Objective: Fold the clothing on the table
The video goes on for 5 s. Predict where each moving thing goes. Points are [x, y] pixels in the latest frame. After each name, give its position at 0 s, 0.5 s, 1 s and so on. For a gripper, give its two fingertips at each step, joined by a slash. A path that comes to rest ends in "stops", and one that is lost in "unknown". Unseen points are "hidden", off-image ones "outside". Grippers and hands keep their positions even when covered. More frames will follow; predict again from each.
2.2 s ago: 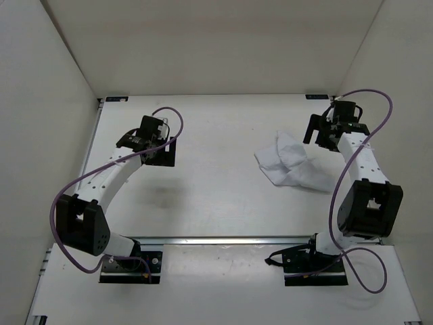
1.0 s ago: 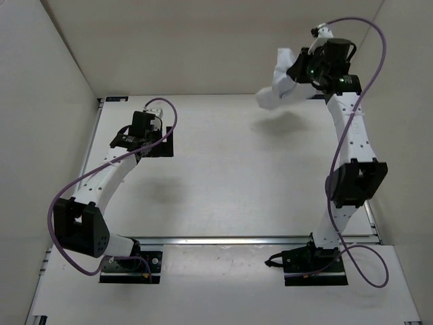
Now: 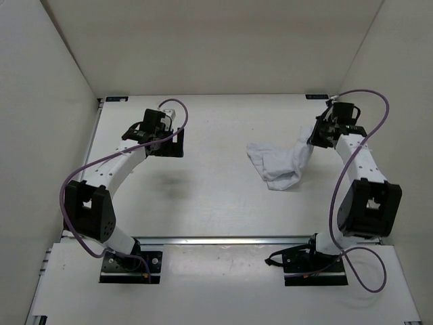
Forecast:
white cloth garment: [283, 160] [238, 113] [212, 120] [216, 176] [217, 176] [218, 173] [215, 166] [212, 165] [211, 166] [210, 167] [212, 161]
robot's left gripper: [161, 152]/[183, 153] [147, 148]/[169, 145] [141, 148]/[163, 143] [175, 161]/[195, 160] [208, 200]/[227, 196] [214, 193]/[222, 188] [198, 173]/[198, 173] [195, 177]/[195, 177] stops
robot's right gripper: [308, 142]/[308, 142] [238, 76]/[239, 76] [246, 147]/[257, 147] [262, 150]/[277, 152] [260, 162]/[275, 164] [266, 161]/[282, 163] [263, 159]/[278, 160] [252, 171]/[262, 180] [264, 160]/[266, 174] [255, 159]/[253, 175] [251, 156]/[248, 168]

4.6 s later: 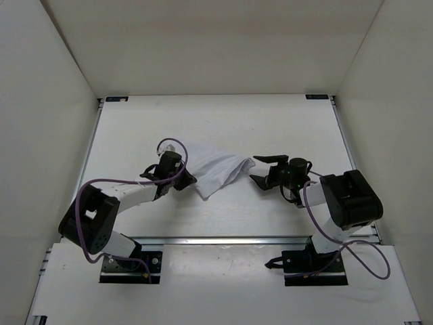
white cloth garment: [210, 167] [213, 160] [216, 152] [220, 155] [227, 180] [228, 185] [226, 184] [228, 167] [232, 93] [226, 121] [219, 166]
robot's left gripper: [194, 180]/[195, 180] [193, 179]/[193, 179] [191, 179]/[191, 179] [193, 138]/[193, 138] [189, 201]/[195, 199] [195, 216]/[212, 210] [201, 213]/[206, 210] [193, 163]/[194, 163] [193, 83]/[193, 83] [184, 198]/[185, 198] [183, 165]/[184, 165]
robot's right gripper: [254, 158]/[251, 174] [250, 157]/[248, 167] [248, 158]/[248, 158] [262, 95]/[262, 95] [261, 188]/[261, 188] [262, 187]/[262, 187] [257, 188]/[257, 188] [266, 154]/[266, 154] [286, 80]/[286, 80] [267, 200]/[267, 200] [259, 158]/[259, 158]

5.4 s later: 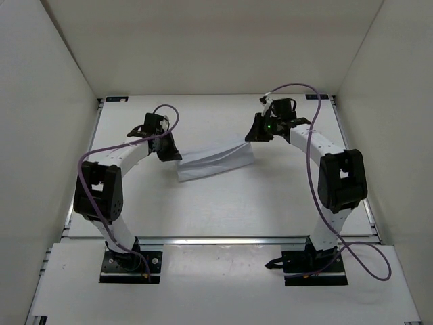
white cloth garment: [215, 158] [216, 158] [216, 163] [210, 158] [208, 158] [207, 158] [206, 157] [208, 152] stops
robot's left gripper: [180, 158]/[180, 158] [182, 160]/[182, 159] [186, 191]/[186, 191] [181, 171]/[182, 171] [165, 155]/[182, 144] [178, 185]/[183, 181] [185, 180]/[185, 180] [178, 146]/[178, 146] [176, 140]/[181, 135] [191, 153]/[191, 153] [190, 154]/[190, 154]
robot's right gripper: [247, 140]/[247, 140] [247, 133]/[247, 133] [260, 168]/[260, 168] [245, 140]/[245, 140] [242, 132]/[248, 133] [248, 143]/[248, 143] [238, 138]/[238, 138] [238, 124]/[238, 124] [253, 125]/[253, 125] [221, 150]/[221, 150] [223, 143]/[223, 143]

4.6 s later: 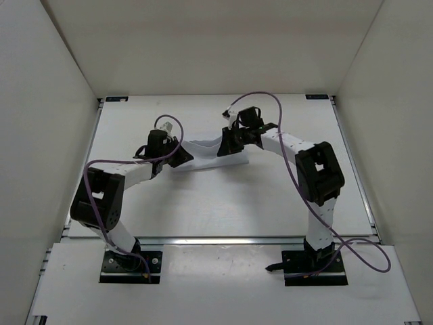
white cloth garment: [209, 152] [209, 151] [209, 150] [212, 151] [214, 151] [216, 151] [220, 150] [225, 149] [235, 151] [233, 159] [231, 170]
robot's left gripper: [192, 157]/[192, 157] [190, 152]/[190, 152] [187, 143]/[187, 143] [186, 145]/[186, 145] [189, 138]/[189, 138] [196, 155]/[196, 155] [194, 156]/[194, 156] [210, 156]/[211, 156] [231, 164]/[231, 164] [221, 167]/[221, 167] [209, 172]/[209, 172]
robot's right gripper: [218, 155]/[218, 155] [224, 141]/[224, 141] [233, 141]/[233, 141] [242, 142]/[242, 142] [255, 133]/[262, 134] [247, 153]/[255, 155] [247, 153]/[249, 154] [251, 151]/[251, 151] [240, 121]/[240, 121] [253, 141]/[253, 141] [264, 166]/[264, 166]

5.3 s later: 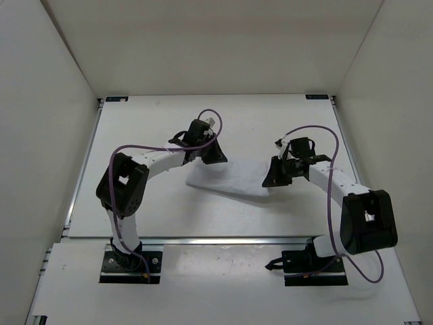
white cloth garment: [229, 178] [237, 177] [243, 173] [244, 173] [242, 173] [230, 174] [223, 170] [216, 164] [209, 159] stops
robot's left gripper: [226, 161]/[226, 160] [234, 173]/[234, 173] [238, 167]/[238, 167] [237, 174]/[237, 174] [237, 188]/[237, 188] [240, 190]/[241, 190] [197, 169]/[197, 169] [190, 181]/[190, 181] [197, 179]/[197, 179] [196, 180]/[196, 180] [198, 156]/[199, 156]
robot's right gripper: [263, 185]/[263, 185] [264, 192]/[264, 192] [273, 187]/[273, 187] [269, 179]/[269, 179] [263, 168]/[263, 168] [230, 166]/[230, 166] [221, 155]/[221, 155] [210, 159]/[210, 159] [198, 147]/[198, 147] [185, 150]/[199, 145] [233, 141]/[233, 141]

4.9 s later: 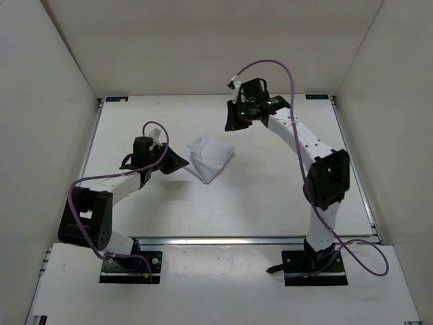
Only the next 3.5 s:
white cloth garment: [209, 158] [207, 156] [204, 154] [199, 152] [193, 151] stops
robot's left gripper: [188, 163]/[189, 162] [218, 159]/[218, 159] [199, 159]/[199, 159] [183, 154]/[183, 154] [176, 152]/[176, 152] [168, 129]/[168, 129] [168, 127]/[188, 123] [157, 131]/[177, 127]
robot's right gripper: [225, 131]/[225, 131] [231, 154]/[231, 154] [222, 153]/[222, 153] [219, 151]/[219, 151] [219, 152]/[219, 152] [230, 135]/[232, 135] [247, 133]/[265, 133] [275, 131]/[294, 133]

